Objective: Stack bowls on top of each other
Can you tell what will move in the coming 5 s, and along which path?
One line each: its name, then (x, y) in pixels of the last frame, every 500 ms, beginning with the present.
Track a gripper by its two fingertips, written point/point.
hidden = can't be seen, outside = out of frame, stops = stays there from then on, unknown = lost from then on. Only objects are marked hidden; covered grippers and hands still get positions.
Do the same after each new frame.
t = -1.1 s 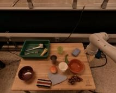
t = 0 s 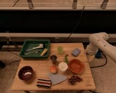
orange bowl: (76, 66) (76, 66) (76, 66) (76, 66) (76, 66) (76, 66) (76, 66) (76, 65) (75, 64) (75, 62) (75, 58)
robot's right gripper: (89, 63)/(83, 55) (89, 63)/(83, 55) (89, 63)/(83, 55) (88, 66)/(82, 58) (86, 69)/(80, 60) (86, 70)/(80, 61) (84, 71)/(79, 62) (83, 72)/(78, 63) (81, 71)/(78, 65) (80, 67)/(80, 66) (80, 62)/(80, 62)

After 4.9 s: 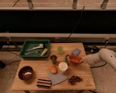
orange bowl: (76, 59) (73, 54) (67, 53) (66, 52) (61, 53) (51, 56) (42, 59) (35, 63) (30, 67) (27, 68) (26, 71)
robot's right gripper: (80, 63)/(80, 63) (77, 59)/(77, 58) (72, 58)/(71, 57) (72, 58)/(71, 57) (66, 56)/(65, 55) (55, 56)/(55, 56) (47, 61)/(46, 60) (42, 67)/(41, 67) (38, 69)/(37, 68) (36, 72)/(31, 70) (36, 75)/(25, 72)

